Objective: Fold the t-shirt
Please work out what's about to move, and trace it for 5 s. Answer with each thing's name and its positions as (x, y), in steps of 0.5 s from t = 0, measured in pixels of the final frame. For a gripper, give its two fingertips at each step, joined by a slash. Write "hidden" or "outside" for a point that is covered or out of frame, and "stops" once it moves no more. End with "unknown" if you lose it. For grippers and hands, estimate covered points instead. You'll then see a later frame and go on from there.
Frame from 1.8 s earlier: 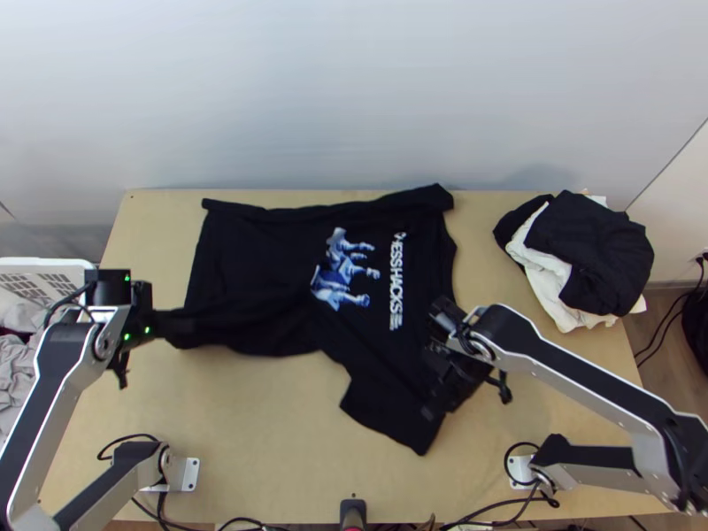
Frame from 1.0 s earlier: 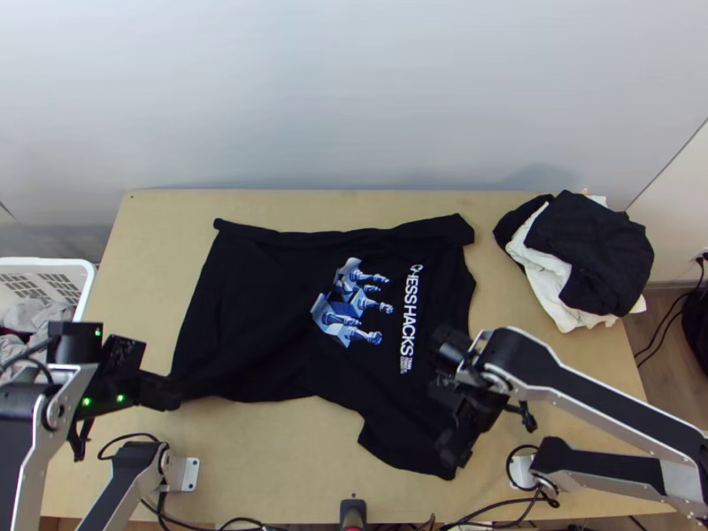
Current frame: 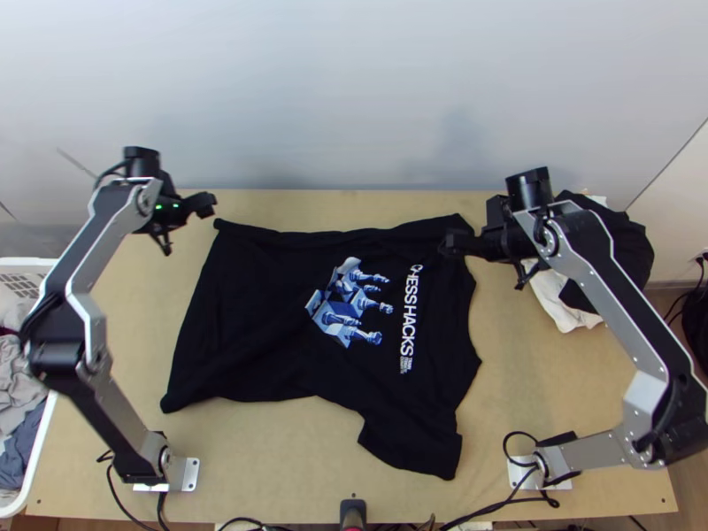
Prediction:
robot's left gripper: (183, 218)/(210, 208) (194, 266)/(222, 259) (207, 301)/(224, 298) (208, 296)/(208, 296) (187, 287)/(187, 287) (169, 256)/(200, 249) (192, 220)/(222, 210) (206, 231)/(234, 223) (225, 220)/(225, 220) (219, 207)/(219, 207) (216, 203)/(216, 203)
robot's right gripper: (437, 247)/(475, 251) (439, 245)/(476, 253) (438, 246)/(475, 254) (441, 249)/(478, 257) (441, 253)/(478, 261) (439, 255)/(476, 262) (440, 257)/(477, 264) (439, 255)/(476, 262) (442, 243)/(477, 252) (448, 224)/(482, 233) (449, 226)/(480, 234)

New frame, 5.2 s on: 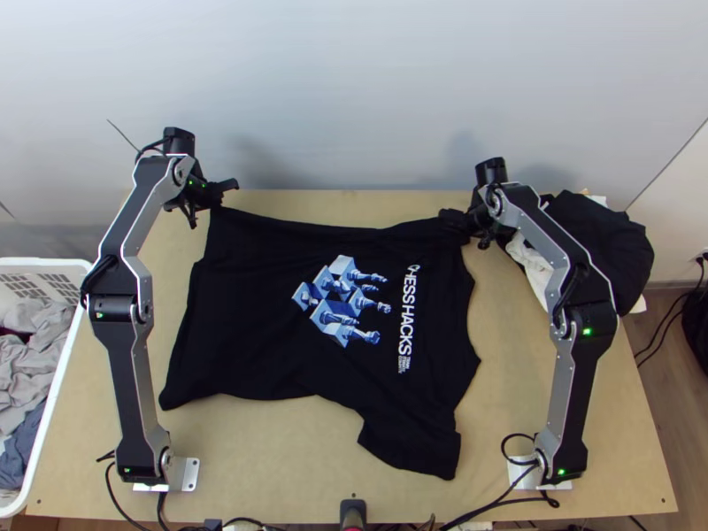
black printed t-shirt: (334, 324) (327, 317) (311, 283) (309, 296) (307, 308) (309, 315) stops
robot's left gripper: (215, 203)/(215, 203) (208, 199)/(208, 199) (186, 171)/(186, 171) (171, 170)/(171, 170) (156, 188)/(156, 188) (174, 240)/(174, 240) (156, 275)/(156, 275) (163, 291)/(163, 291) (144, 301)/(175, 288) (136, 346)/(171, 340) (141, 365)/(170, 362)
robot's right gripper: (451, 228)/(469, 232) (456, 200)/(456, 200) (447, 154)/(447, 154) (445, 171)/(445, 171) (435, 229)/(435, 229) (439, 273)/(439, 273) (445, 288)/(445, 288) (441, 311)/(442, 311) (425, 302)/(463, 301) (430, 319)/(468, 318) (428, 338)/(466, 336)

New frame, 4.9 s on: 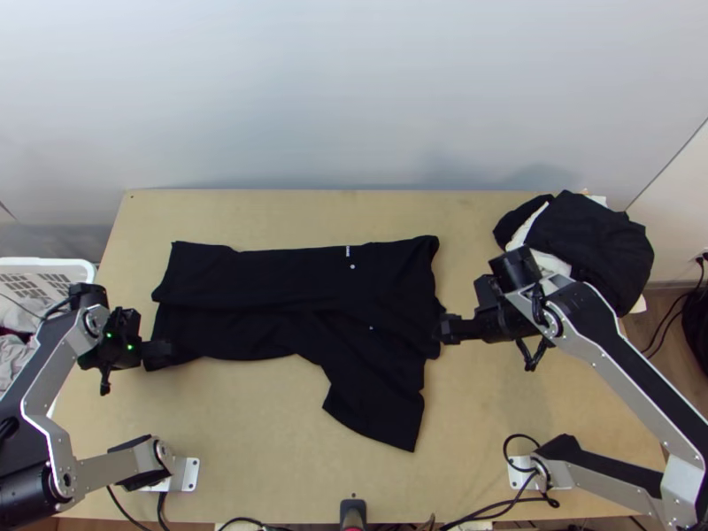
black printed t-shirt: (310, 319) (310, 319) (312, 318) (313, 316) (310, 308) (304, 288) (304, 280) stops
robot's left gripper: (139, 364)/(172, 360) (157, 356)/(157, 356) (153, 341)/(153, 341) (151, 337)/(151, 337) (147, 328)/(147, 328) (147, 294)/(147, 294) (151, 245)/(151, 245) (158, 250)/(185, 239) (147, 267)/(180, 258) (166, 269)/(199, 263) (176, 276)/(206, 271)
robot's right gripper: (430, 334)/(468, 332) (411, 384)/(447, 376) (401, 427)/(434, 413) (406, 422)/(414, 418) (407, 373)/(407, 373) (421, 291)/(421, 291) (416, 249)/(416, 250) (413, 240)/(435, 251) (402, 224)/(431, 239) (369, 236)/(400, 245) (356, 240)/(388, 247)

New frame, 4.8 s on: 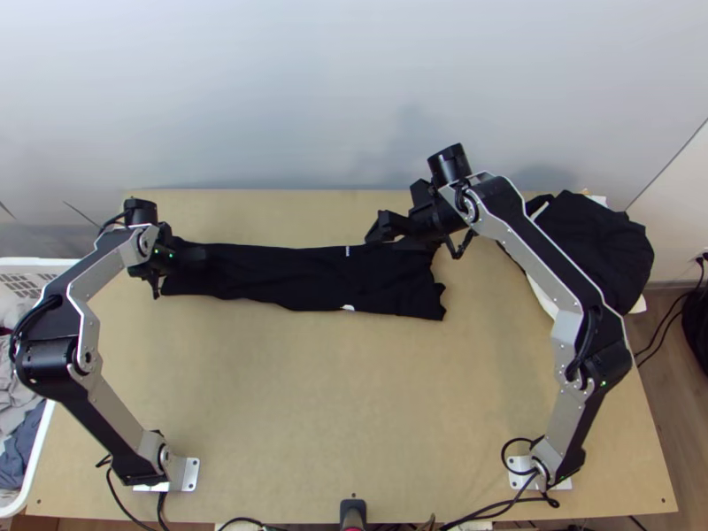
black printed t-shirt: (306, 277) (310, 277) (318, 272) (325, 264) (345, 261) (364, 262) (379, 270) (384, 278) stops
robot's left gripper: (171, 272)/(203, 266) (193, 280)/(205, 278) (204, 252)/(207, 252) (222, 212)/(225, 212) (267, 206)/(269, 206) (330, 215)/(332, 215) (393, 245)/(396, 246) (407, 265)/(409, 265) (387, 229)/(423, 240) (274, 209)/(316, 209) (229, 235)/(271, 233)
robot's right gripper: (362, 239)/(393, 247) (352, 242)/(384, 249) (336, 257)/(368, 262) (325, 281)/(356, 283) (342, 276)/(372, 280) (391, 225)/(419, 238) (434, 217)/(461, 237) (442, 223)/(469, 243) (443, 225)/(470, 241) (374, 240)/(405, 241) (380, 273)/(410, 272)

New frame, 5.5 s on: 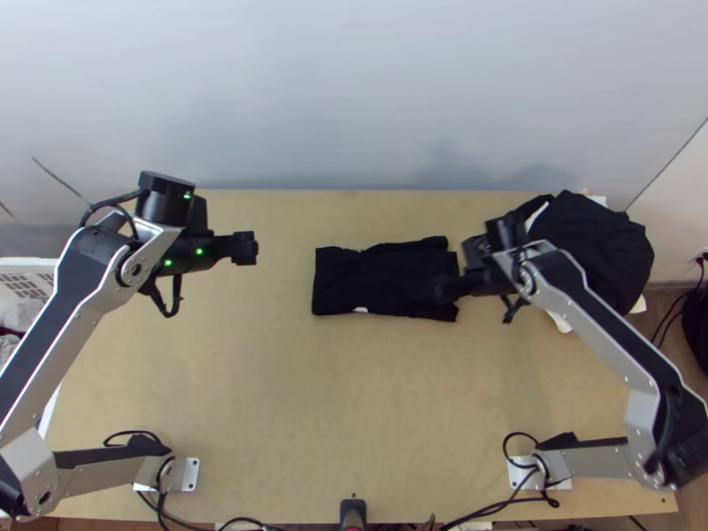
black printed t-shirt: (385, 279) (385, 279) (385, 279) (385, 279) (386, 275) (391, 264) (426, 229) (552, 184) (688, 175) (625, 205) (590, 232)
robot's left gripper: (217, 247)/(259, 245) (197, 261)/(238, 256) (190, 274)/(231, 267) (187, 278)/(228, 271) (186, 279)/(227, 272) (187, 276)/(227, 269) (197, 272)/(238, 267) (200, 280)/(241, 275) (199, 289)/(239, 285) (184, 295)/(225, 290) (172, 298)/(212, 292)
robot's right gripper: (426, 289)/(459, 280) (384, 316)/(405, 278) (373, 333)/(382, 295) (380, 320)/(386, 286) (379, 300)/(385, 271) (387, 263)/(388, 259) (429, 200)/(433, 197) (580, 136)/(585, 135) outside (634, 175)/(639, 176) (583, 217)/(587, 217)

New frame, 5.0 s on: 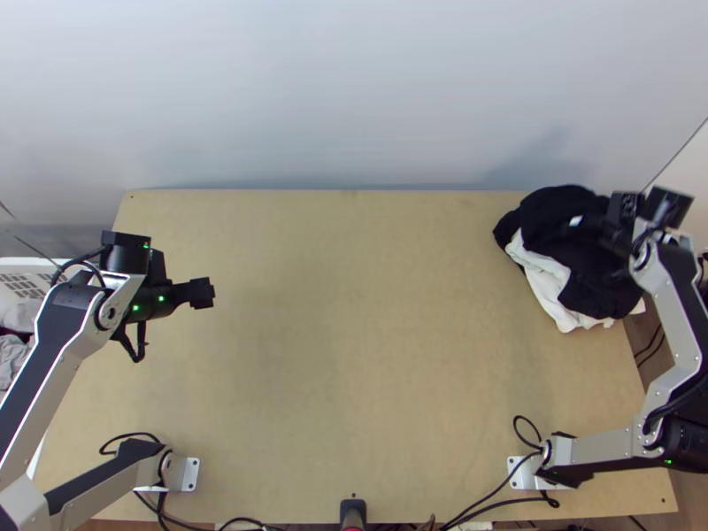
robot's left gripper: (172, 298)/(212, 292) (174, 297)/(214, 291) (176, 298)/(216, 292) (173, 299)/(213, 292) (172, 294)/(213, 288) (154, 283)/(197, 277) (127, 294)/(174, 288) (110, 327)/(157, 319) (111, 325)/(156, 316) (119, 334)/(162, 324) (120, 335)/(162, 324)
robot's right gripper: (583, 217)/(587, 217) (576, 216)/(616, 224) (584, 162)/(625, 170) (567, 226)/(605, 231) (567, 245)/(606, 251) (576, 172)/(624, 177) (539, 223)/(590, 221) (505, 299)/(552, 292) (503, 324)/(547, 318) (518, 325)/(566, 320) (523, 325)/(572, 320)

